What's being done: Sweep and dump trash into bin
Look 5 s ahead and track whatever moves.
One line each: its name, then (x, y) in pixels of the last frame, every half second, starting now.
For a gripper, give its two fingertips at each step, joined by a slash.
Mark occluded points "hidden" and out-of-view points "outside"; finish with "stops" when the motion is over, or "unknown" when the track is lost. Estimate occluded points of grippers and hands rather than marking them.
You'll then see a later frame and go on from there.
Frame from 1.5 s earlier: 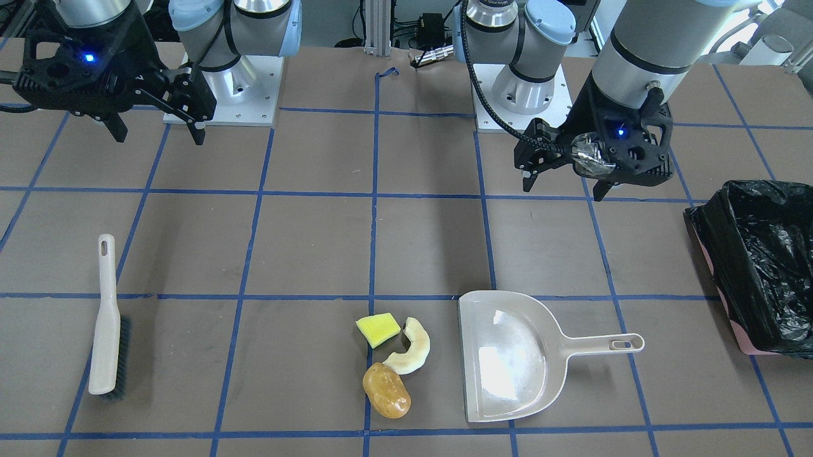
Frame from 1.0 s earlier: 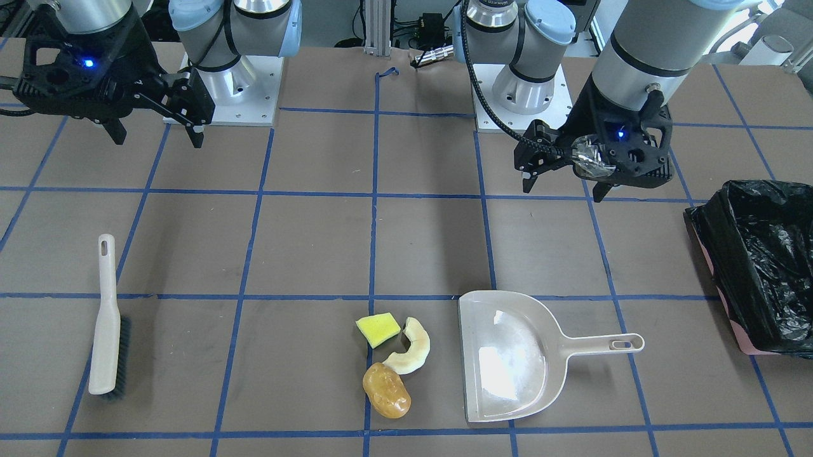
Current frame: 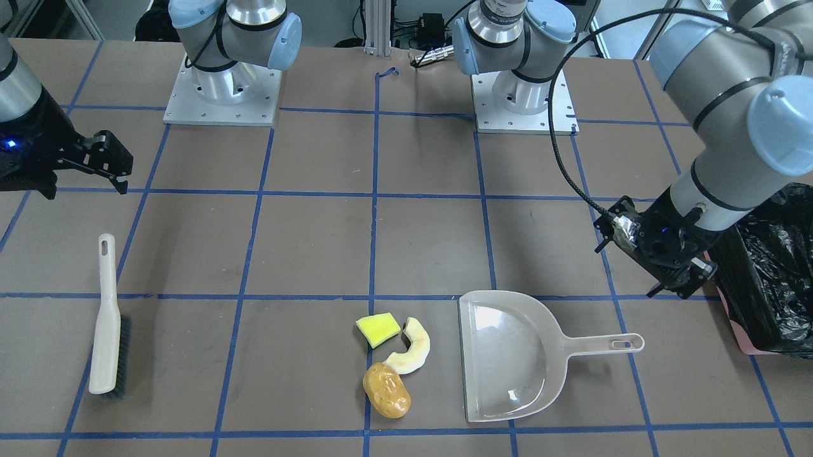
white hand brush: (108, 328) (108, 328) (108, 328) (108, 328) (108, 328) (108, 328) (110, 328) (118, 330) (151, 337) (208, 333) (244, 326)
robot's left gripper: (645, 290)/(597, 250) (639, 355)/(605, 307) (622, 374)/(598, 325) (618, 378)/(599, 330) (614, 376)/(597, 331) (603, 366)/(594, 340) (597, 357)/(595, 350) (597, 357)/(595, 350) (601, 365)/(593, 342) (602, 368)/(591, 339) (599, 363)/(593, 346)
robot's right gripper: (124, 191)/(58, 195) (98, 223)/(35, 234) (108, 250)/(51, 264) (123, 254)/(71, 269) (133, 254)/(83, 268) (131, 256)/(95, 267) (121, 260)/(107, 264) (123, 263)/(108, 266) (166, 267)/(151, 269) (232, 264)/(217, 264) (266, 258)/(253, 257)

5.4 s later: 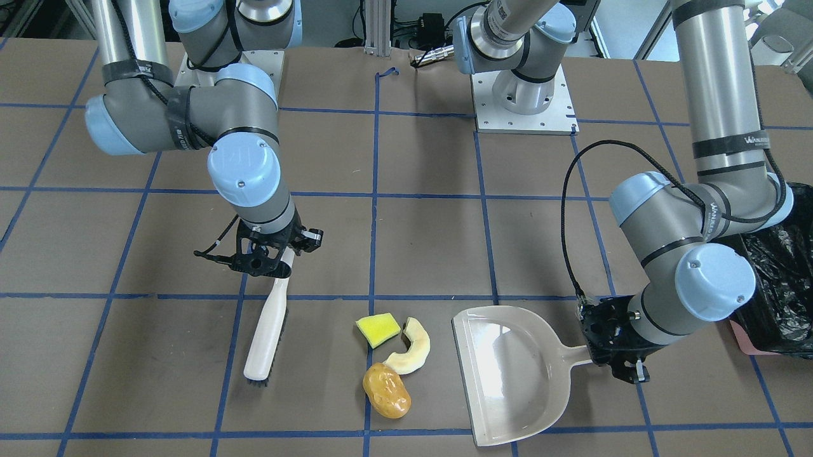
white hand brush: (269, 320) (296, 321) (322, 322) (346, 327) (370, 334) (410, 332) (445, 329) (464, 321) (483, 313) (448, 340) (411, 369)
yellow sponge piece: (377, 330) (377, 330) (377, 330) (385, 331) (402, 335) (437, 342) (470, 347) (490, 344) (510, 342) stops
pale curved peel: (410, 349) (410, 349) (410, 349) (413, 350) (420, 352) (452, 369) (480, 383) (494, 388) (507, 393) stops
orange-brown potato: (386, 390) (386, 390) (386, 390) (388, 391) (394, 394) (416, 405) (434, 415) stops
robot's right gripper: (299, 251)/(286, 249) (335, 256)/(322, 253) (354, 255)/(341, 253) (370, 254)/(358, 252) (392, 263)/(379, 261) (425, 269)/(412, 268) (462, 263)/(449, 261) (498, 253)/(485, 251) (500, 241)/(486, 239) (456, 246)/(442, 243) (410, 277)/(396, 275)

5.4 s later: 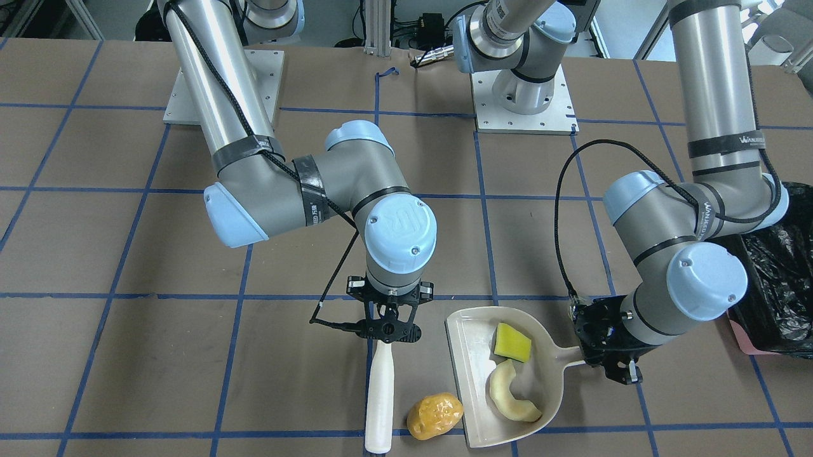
white hand brush: (380, 392) (397, 400) (414, 407) (415, 397) (412, 382) (409, 367) (330, 355) (222, 344) (144, 341) (94, 344) (86, 343)
white dustpan: (517, 372) (516, 372) (516, 372) (515, 372) (514, 372) (513, 372) (531, 370) (556, 367) (626, 339) (741, 287) (783, 245)
yellow sponge piece: (512, 341) (512, 341) (512, 341) (512, 341) (513, 341) (513, 341) (529, 338) (552, 334) (615, 306) (719, 257) hidden
pale curved peel: (509, 394) (509, 394) (509, 394) (510, 392) (512, 391) (513, 389) (534, 386) (562, 384) (632, 356) (744, 305) hidden
orange-brown potato: (434, 415) (441, 414) (448, 413) (458, 407) (468, 401) (479, 394) (502, 391) (530, 388) (601, 359) (715, 304) (770, 260)
robot's left gripper: (592, 365)/(586, 347) (592, 364)/(586, 347) (591, 364)/(585, 347) (591, 364)/(585, 347) (590, 364)/(584, 347) (589, 364)/(583, 346) (589, 365)/(582, 347) (625, 357)/(617, 339) (698, 332)/(688, 315) (807, 286)/(796, 269) outside
robot's right gripper: (396, 302)/(382, 301) (400, 323)/(386, 323) (410, 324)/(396, 324) (438, 308)/(424, 308) (460, 292)/(446, 292) (435, 278)/(421, 277) (359, 271)/(344, 269) (242, 263)/(226, 261) (149, 263)/(133, 263) (119, 272)/(104, 272) (117, 275)/(102, 275)

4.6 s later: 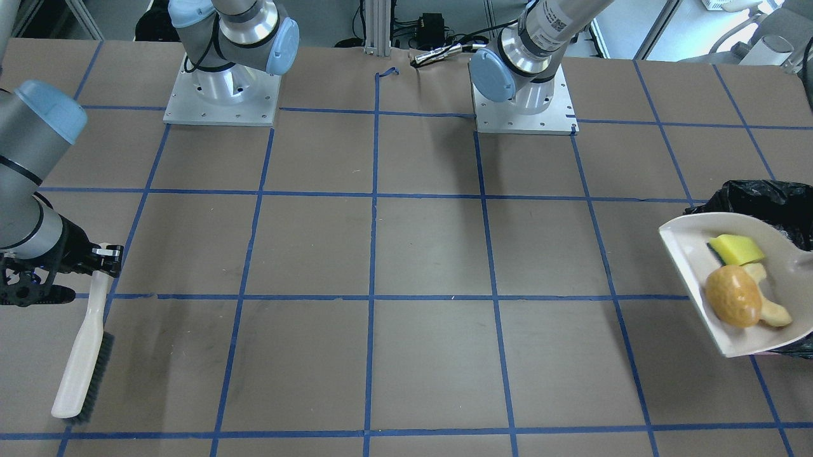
white dustpan: (760, 279) (787, 239) (806, 212) (806, 211) (807, 206) (808, 199) (806, 208) (801, 226) (753, 262) (705, 299) (656, 335)
yellow sponge piece: (736, 249) hidden hidden hidden hidden (805, 223) (801, 248) (797, 281) stops
pale curved peel: (762, 297) hidden hidden hidden hidden (793, 270) (792, 289) (791, 312) stops
orange-brown potato: (733, 296) (777, 253) (807, 225) hidden hidden hidden hidden (757, 274) stops
robot's left gripper: outside outside outside outside outside outside outside outside outside outside (740, 350)/(733, 330)
robot's right gripper: (119, 273)/(103, 273) (117, 275)/(103, 275) (121, 275)/(107, 275) (124, 275)/(110, 275) (126, 276)/(107, 276) (119, 271)/(68, 271) (68, 236)/(5, 230) (84, 199)/(11, 195) (106, 186)/(31, 184) (183, 180)/(111, 181) (217, 173)/(147, 177)

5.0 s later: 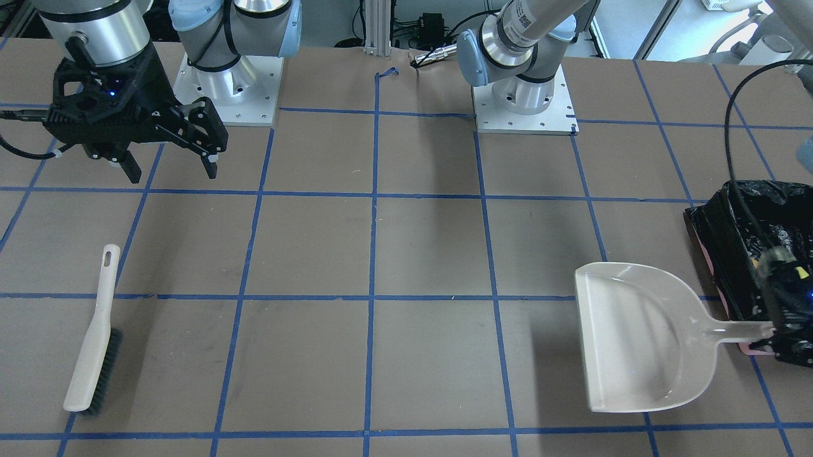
white dustpan: (657, 335) (591, 356) (543, 370) (533, 368) stops
robot's left gripper: (740, 350)/(734, 330) (662, 364)/(656, 345) (626, 373)/(620, 354) (612, 368)/(607, 350) (609, 372)/(602, 346) (593, 377)/(580, 343) (559, 370)/(538, 335) (548, 363)/(519, 332) (548, 353)/(508, 327) (554, 319)/(506, 297) (571, 258)/(517, 239)
robot's right gripper: (217, 173)/(147, 177) (225, 166)/(156, 170) (226, 163)/(158, 168) stops

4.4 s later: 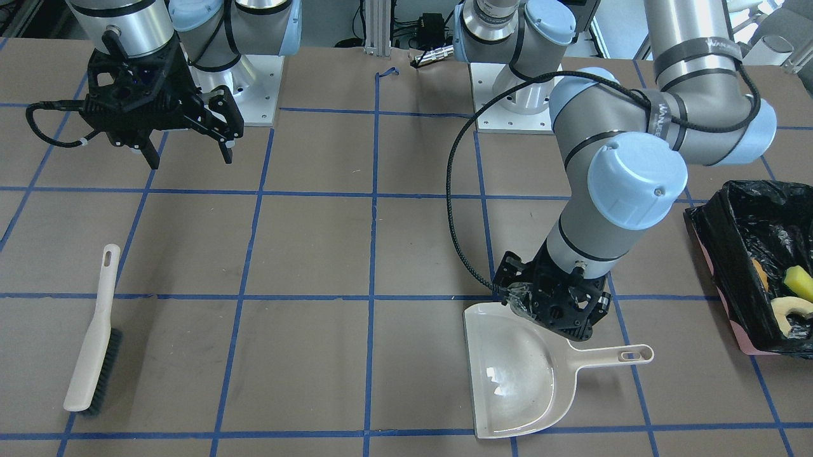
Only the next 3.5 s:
robot's left gripper: (552, 325)/(505, 304) (569, 266)/(516, 246) (577, 215)/(521, 200) (579, 204)/(518, 194) (579, 196)/(517, 186) (577, 186)/(515, 176) (572, 180)/(512, 171) (572, 180)/(512, 170)
robot's right gripper: (229, 161)/(162, 166) (229, 161)/(162, 166) (229, 161)/(162, 166) (226, 162)/(159, 168) (216, 160)/(150, 163) (208, 159)/(143, 159) stops

